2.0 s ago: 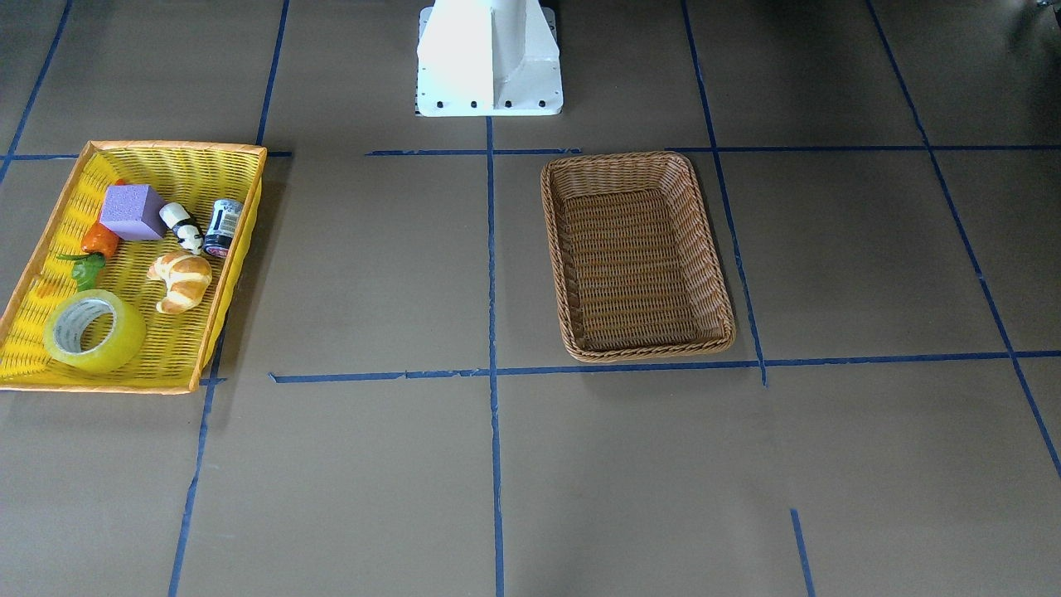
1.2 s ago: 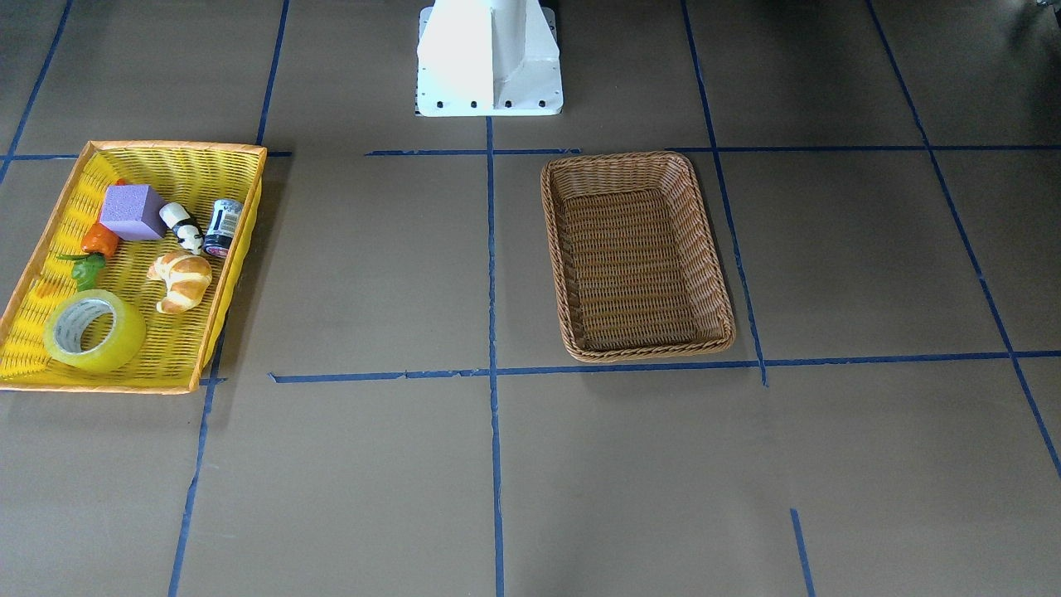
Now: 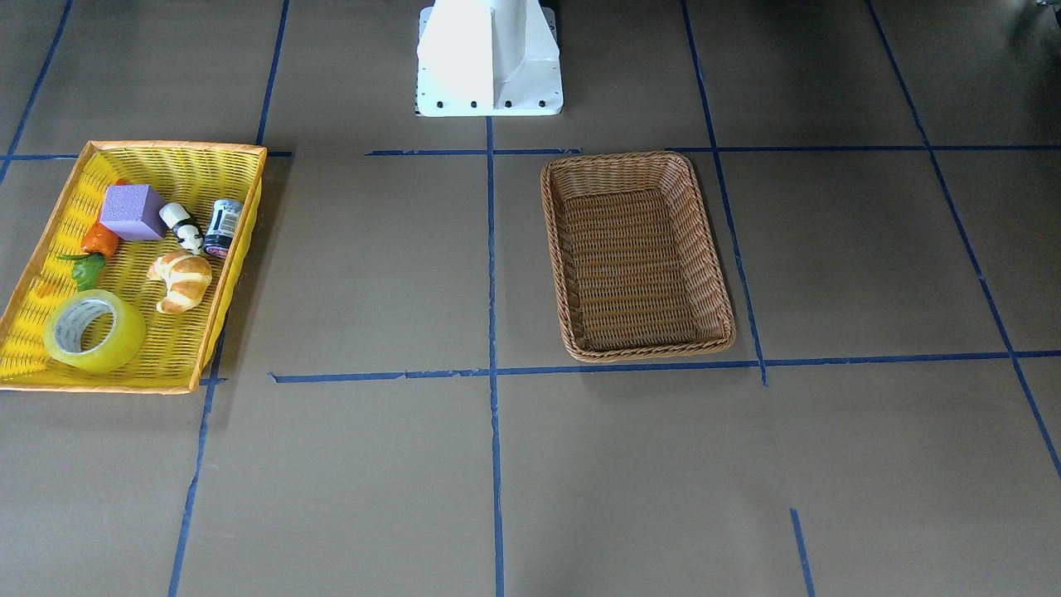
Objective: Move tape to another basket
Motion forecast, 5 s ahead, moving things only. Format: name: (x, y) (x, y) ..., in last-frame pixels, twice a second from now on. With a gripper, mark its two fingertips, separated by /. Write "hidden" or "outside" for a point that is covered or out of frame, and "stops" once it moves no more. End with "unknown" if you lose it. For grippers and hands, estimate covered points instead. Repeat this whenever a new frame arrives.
yellow tape roll: (95, 332) (95, 332) (95, 332) (95, 332) (95, 332) (95, 332) (89, 329) (75, 324) (155, 289) (238, 253) (320, 216)
robot's left gripper: outside outside outside outside outside outside outside outside outside outside (1004, 242)/(943, 234)
robot's right gripper: outside outside (41, 297)/outside (80, 321)/(17, 327) (98, 323)/(36, 329) (104, 322)/(44, 328) (85, 327)/(69, 329) (60, 330)/(48, 331) (59, 315)/(47, 317) (191, 280)/(180, 282) (310, 228)/(299, 230)

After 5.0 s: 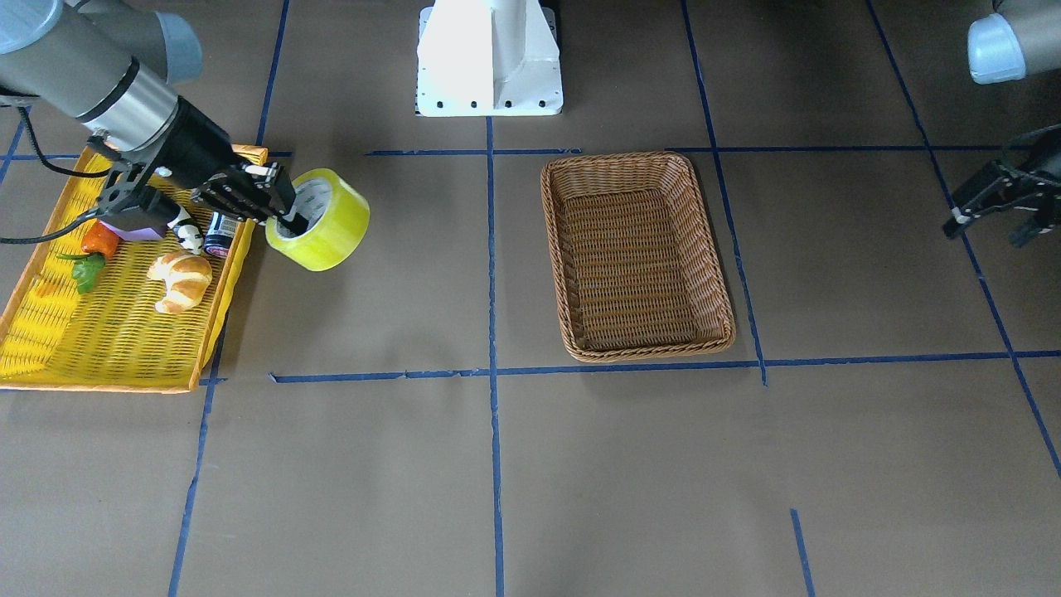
yellow tape roll: (317, 219) (389, 154) (461, 89) (480, 59) (496, 29) (507, 19) (518, 11) (526, 6) (530, 9) (544, 8) (562, 10)
robot's left gripper: (1013, 242)/(951, 235) (864, 225)/(820, 216) (746, 170)/(723, 152) (677, 108)/(676, 79) (608, 42)/(622, 5) (551, 3)/outside outside outside outside outside outside
robot's right gripper: (305, 231)/(294, 233) (408, 177)/(399, 181) (460, 113)/(454, 119) (485, 67)/(480, 75) (498, 42)/(494, 50) (513, 22)/(509, 31) (523, 11)/(518, 20) (525, 9)/(521, 18) (526, 9)/(521, 19) outside/(511, 29) outside/(502, 34)

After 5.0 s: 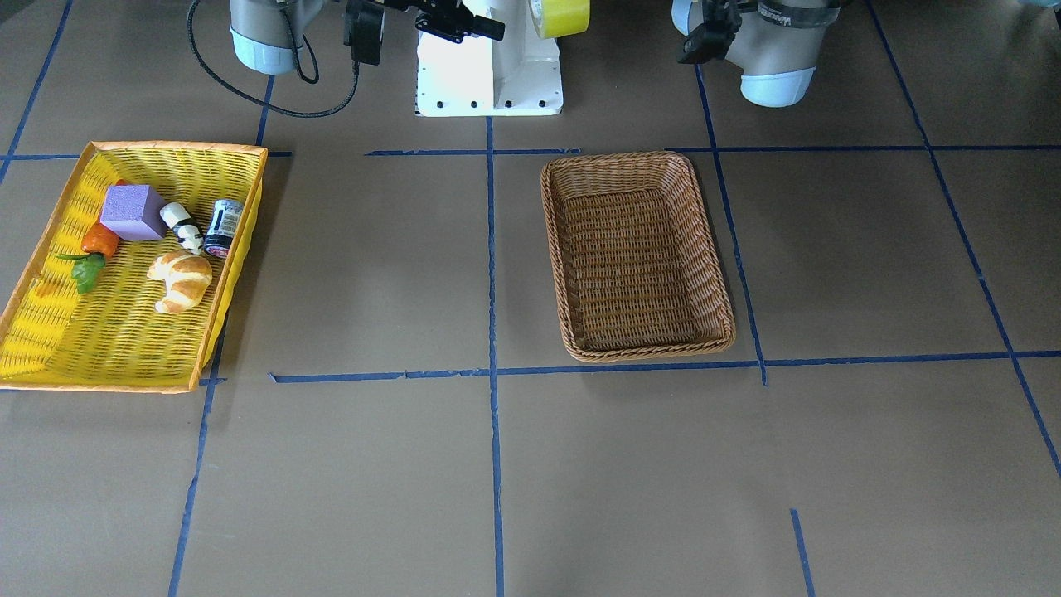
yellow tape roll: (560, 7) (585, 72) (610, 137) (633, 199) (635, 220) (637, 241) (634, 246) (632, 252) stops
robot's left gripper: outside (586, 43)/(586, 43) (584, 135)/(584, 135) (601, 198)/(601, 198) (611, 230)/(610, 230) (605, 240)/(604, 240) (629, 246)/(598, 243) (709, 223)/(648, 216) (864, 215)/(799, 205) (1035, 214)/(971, 199) outside/(1053, 202)
robot's right gripper: outside/(503, 33) (506, 52)/(476, 90) (447, 168)/(396, 187) (343, 241)/(275, 246) (222, 264)/(140, 269) (98, 272)/(11, 284) (43, 268)/outside outside outside outside outside

